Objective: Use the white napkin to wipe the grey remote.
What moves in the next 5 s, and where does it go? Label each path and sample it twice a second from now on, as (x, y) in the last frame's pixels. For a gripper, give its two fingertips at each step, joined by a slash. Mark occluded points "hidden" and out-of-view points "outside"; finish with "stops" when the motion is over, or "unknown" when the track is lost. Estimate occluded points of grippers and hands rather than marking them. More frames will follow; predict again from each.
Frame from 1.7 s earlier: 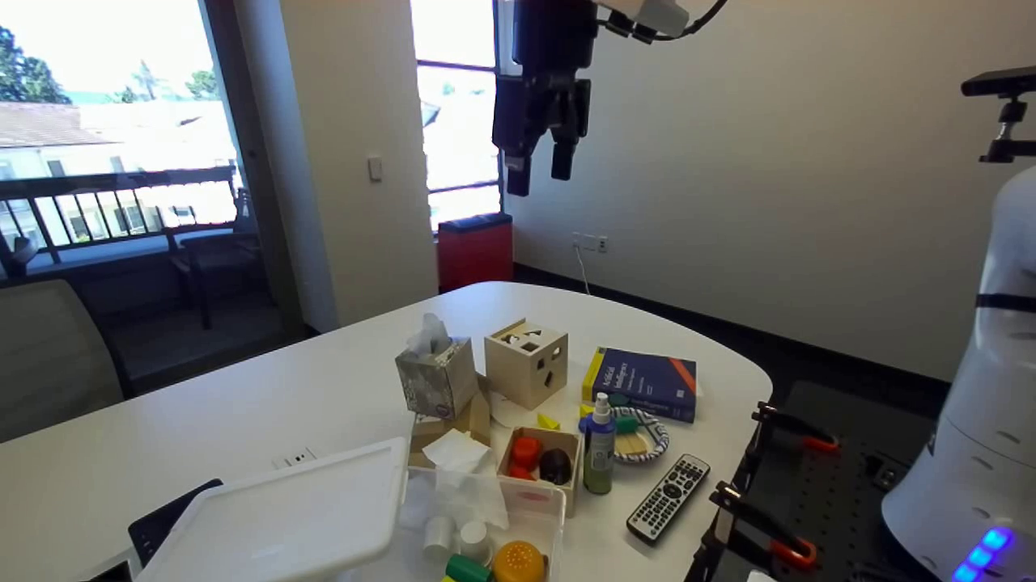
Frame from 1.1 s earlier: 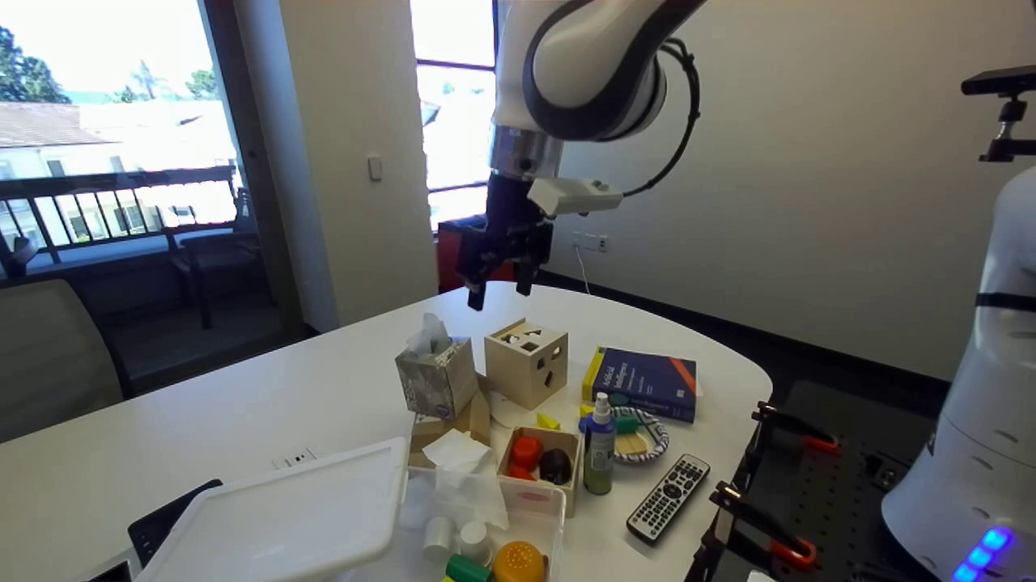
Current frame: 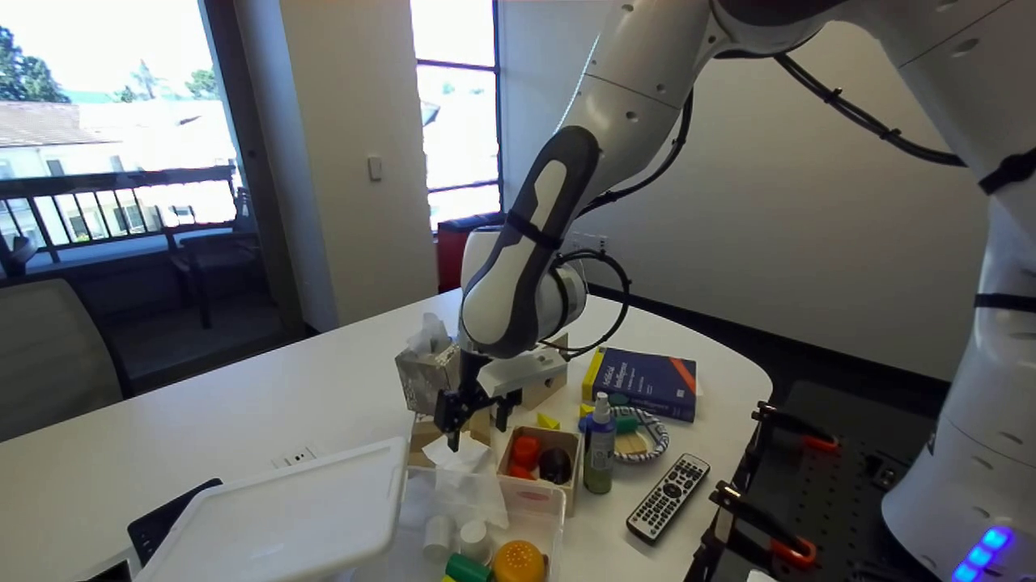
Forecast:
white napkin: (460, 479) (460, 482) (458, 483) (462, 463) (472, 443) (528, 443) (594, 478) (620, 488) (646, 498) (656, 516) (663, 532)
gripper: (498, 428)/(456, 446) (498, 445)/(457, 464) (487, 461)/(470, 469) (478, 452)/(476, 453) (484, 414)/(481, 415) (540, 418)/(538, 418) (616, 459)/(612, 459) (662, 467)/(659, 467) (670, 474)/(667, 475) (666, 496)/(663, 496) (665, 521)/(662, 521)

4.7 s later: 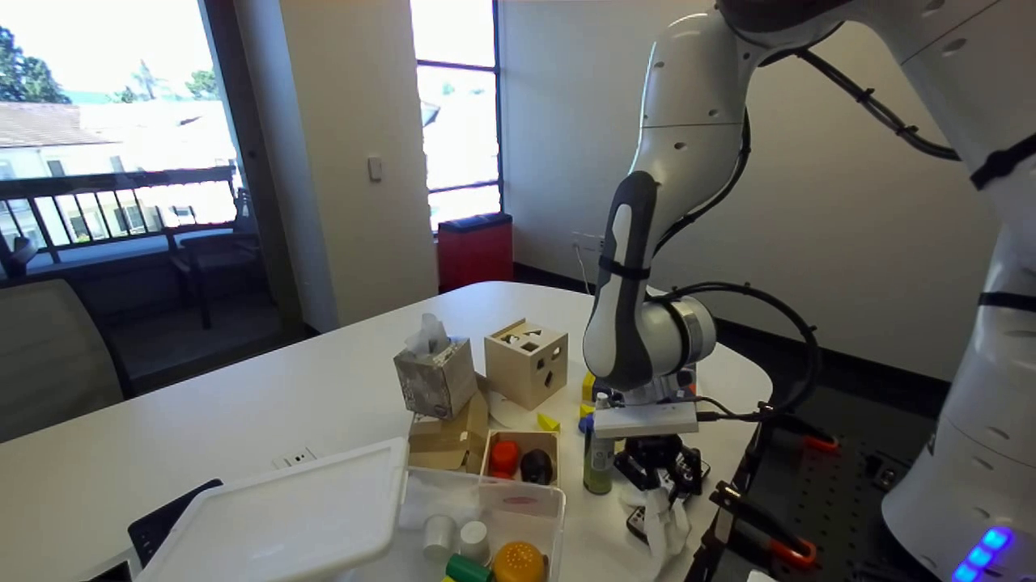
white napkin: (659, 527) (667, 535) (672, 527) (661, 519) (651, 512) (670, 509) (682, 483) (684, 465) (663, 467) (643, 470) (634, 471)
blue and green spray bottle: (599, 449) (599, 449) (599, 449) (587, 448) (575, 446) stops
gripper: (669, 511)/(666, 511) (665, 520)/(661, 520) (669, 504)/(666, 504) (637, 492)/(634, 491) (640, 487)/(637, 486) (666, 484)/(663, 483) (681, 461)/(679, 460) (687, 438)/(684, 438) (695, 432)/(692, 432) (644, 438)/(642, 437) (609, 448)/(607, 447)

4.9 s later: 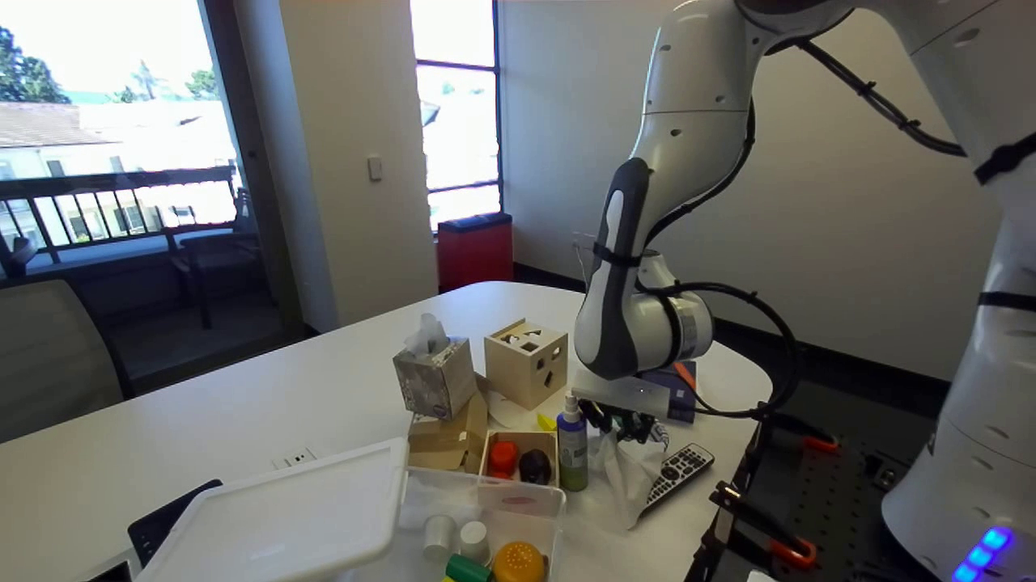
white napkin: (628, 472) (650, 468) (672, 464) (687, 462) (685, 470) (660, 486) (647, 486) (653, 449) (637, 404) (530, 348) (425, 326)
gripper: (613, 445)/(610, 445) (634, 449)/(632, 449) (680, 442)/(677, 442) (693, 434)/(691, 433) (677, 452)/(674, 452) (648, 464)/(645, 463) (636, 468)/(633, 468) (665, 437)/(662, 436) (640, 379)/(638, 379) (549, 329)/(547, 329) (414, 305)/(411, 305)

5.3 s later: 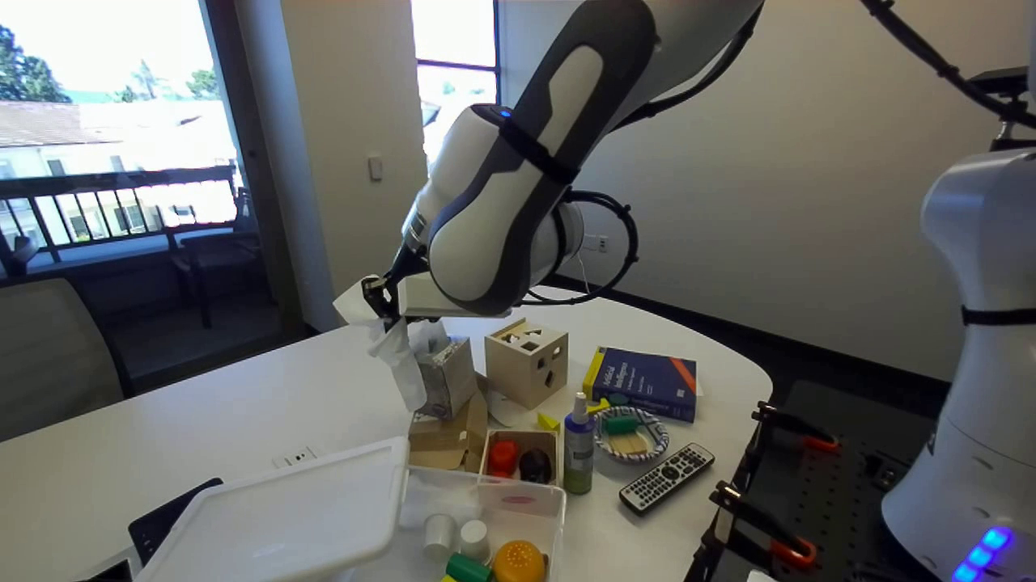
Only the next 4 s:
white napkin: (388, 339) (428, 402) (448, 454) (449, 474) (449, 482) (444, 478) stops
gripper: (392, 326)/(389, 326) (424, 381)/(422, 381) (438, 430)/(436, 431) (441, 455)/(438, 455) (445, 468)/(443, 469) (450, 453)/(423, 460) (457, 429)/(407, 437) (439, 404)/(386, 412) (451, 373)/(395, 382)

